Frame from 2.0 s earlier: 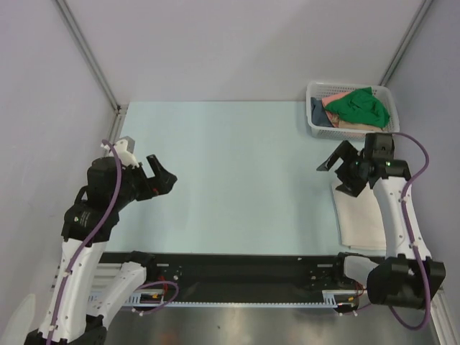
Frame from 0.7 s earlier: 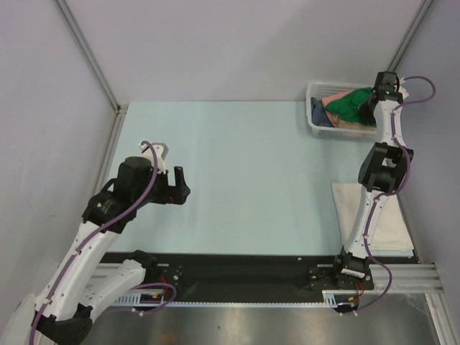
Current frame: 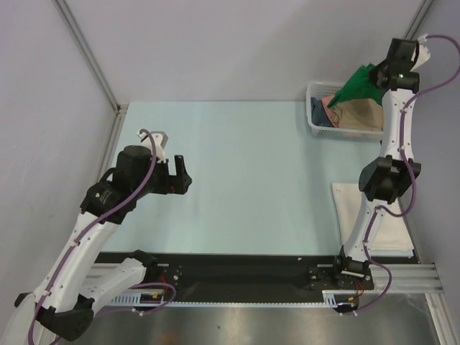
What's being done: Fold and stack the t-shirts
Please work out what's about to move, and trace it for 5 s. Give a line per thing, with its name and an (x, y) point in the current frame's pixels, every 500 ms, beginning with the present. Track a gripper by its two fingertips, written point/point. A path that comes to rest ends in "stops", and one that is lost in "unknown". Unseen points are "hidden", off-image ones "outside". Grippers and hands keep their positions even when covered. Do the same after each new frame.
green t-shirt: (361, 88) (286, 91) (244, 203) (243, 204) (243, 204) (243, 204) (243, 204) (239, 203) (211, 194) (178, 185) (203, 188)
robot's left gripper: (165, 177)/(190, 180) (161, 183)/(186, 179) (186, 204)/(207, 201) (213, 205)/(229, 204) (219, 203)/(231, 202) (222, 193)/(231, 192) (212, 195)/(229, 192) (216, 200)/(226, 198) (221, 176)/(221, 176) (141, 126)/(141, 126) (129, 119)/(129, 119)
robot's right gripper: (374, 76)/(374, 76) (292, 99)/(293, 100) (273, 214)/(291, 217) (257, 213)/(268, 215) (252, 212)/(262, 214) (256, 211)/(267, 212) (255, 208)/(266, 210) (256, 209)/(267, 210) (261, 207)/(261, 207) (215, 200)/(215, 200) (220, 190)/(220, 190)

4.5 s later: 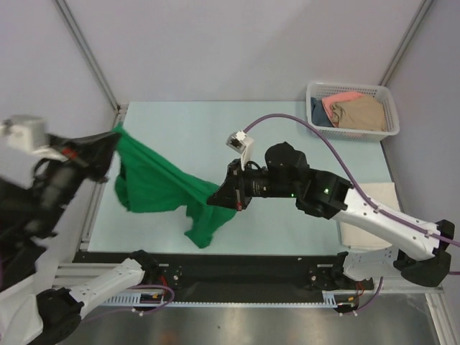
green t-shirt: (170, 185) (205, 189) (240, 192) (242, 191) (229, 189) (225, 191) (227, 190) (229, 188) stops
robot's left gripper: (119, 128)/(119, 128) (151, 113)/(151, 113) (237, 114)/(237, 114) (188, 74)/(188, 74) (136, 28)/(136, 28) (262, 110)/(279, 122) (220, 128)/(246, 136) (215, 185)/(234, 185) (227, 195)/(242, 191) (237, 188)/(237, 188) (195, 135)/(195, 135)
robot's right gripper: (209, 200)/(209, 200) (230, 185)/(230, 185) (288, 175)/(288, 175) (226, 178)/(226, 178) (199, 156)/(199, 156) (285, 209)/(296, 219) (286, 193)/(301, 204) (269, 168)/(278, 174) (260, 170)/(264, 174) (266, 170)/(266, 170) (298, 187)/(298, 187)

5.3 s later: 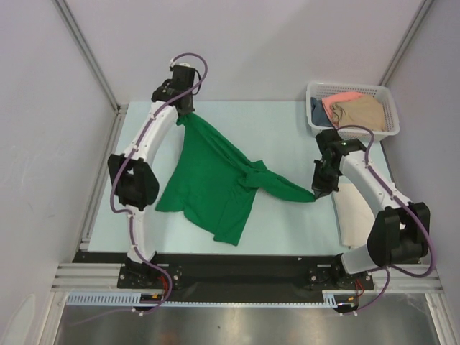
green t-shirt: (219, 181) (197, 160) (187, 149) (218, 176) stops
robot's left gripper: (181, 109)/(181, 109) (133, 69)/(133, 69) (92, 38)/(92, 38) (204, 95)/(204, 95) (193, 93)/(215, 99) (161, 182)/(182, 176) (169, 237)/(177, 229) (172, 249)/(178, 241) (170, 249)/(176, 240) (175, 241)/(175, 241) (173, 237)/(173, 237)
robot's right gripper: (317, 197)/(317, 197) (310, 195)/(310, 195) (306, 210)/(306, 210) (313, 216)/(313, 216) (306, 217)/(306, 217) (290, 217)/(290, 217) (289, 206)/(301, 208) (295, 212)/(307, 216) (294, 212)/(306, 216) (287, 227)/(298, 233) (286, 224)/(292, 228)

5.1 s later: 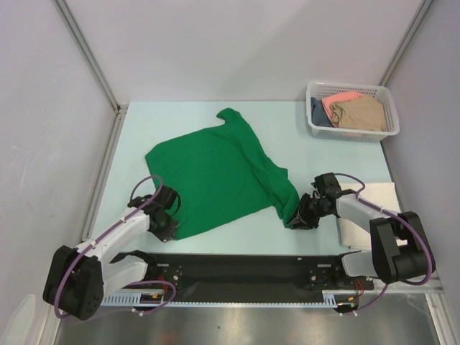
green t-shirt: (218, 175) (219, 173) (233, 137) (236, 166) (238, 195) (241, 201) (237, 191) (237, 195) (237, 200) stops
robot's left gripper: (173, 237)/(173, 237) (169, 223)/(169, 223) (130, 141)/(130, 141) outside (99, 111)/(99, 111) (161, 137)/(161, 137) (165, 130)/(165, 130) (163, 145)/(163, 145) (158, 151)/(158, 151) (159, 165)/(159, 165) (160, 168)/(160, 168)
robot's right gripper: (287, 224)/(291, 227) (291, 209)/(291, 209) (328, 110)/(328, 110) (395, 96)/(395, 96) (362, 85)/(362, 85) (304, 126)/(304, 126) (297, 119)/(297, 119) (299, 143)/(299, 143) (306, 166)/(306, 166) (306, 181)/(306, 181) (306, 183)/(306, 183)

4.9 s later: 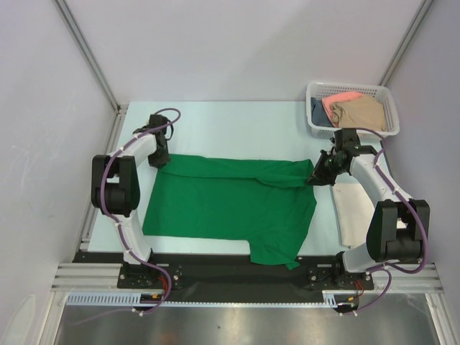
robot's left gripper: (160, 167)/(160, 167) (160, 170)/(160, 170) (146, 167)/(159, 164) (162, 162)/(168, 160) (163, 166)/(170, 164) (162, 169)/(169, 168) (162, 161)/(173, 159) (184, 181)/(192, 180) (185, 177)/(194, 177) (188, 177)/(196, 177) (189, 177)/(198, 177)
robot's right gripper: (307, 183)/(307, 183) (305, 191)/(305, 191) (304, 167)/(318, 175) (305, 162)/(314, 167) (304, 161)/(310, 165) (312, 164)/(313, 165) (296, 163)/(315, 167) (280, 199)/(284, 198) (277, 197)/(283, 196) (285, 177)/(290, 176) (281, 168)/(296, 168)

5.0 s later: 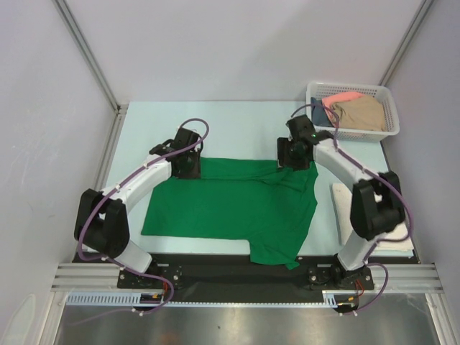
robot's left gripper: (189, 177)/(198, 177) (189, 177)/(199, 177) (189, 177)/(198, 177) (187, 177)/(197, 176) (186, 178)/(196, 178) (184, 183)/(193, 182) (194, 184)/(206, 184) (245, 181)/(253, 183) (260, 185)/(268, 186) (268, 194)/(276, 195) (259, 200)/(268, 202)
robot's right gripper: (279, 169)/(294, 169) (273, 186)/(277, 188) (271, 181)/(276, 184) (268, 176)/(273, 180) (269, 177)/(269, 177) (258, 190)/(258, 190) (268, 176)/(279, 190) (290, 179)/(295, 183) (287, 175)/(293, 179) (285, 183)/(291, 188) (292, 194)/(300, 200)

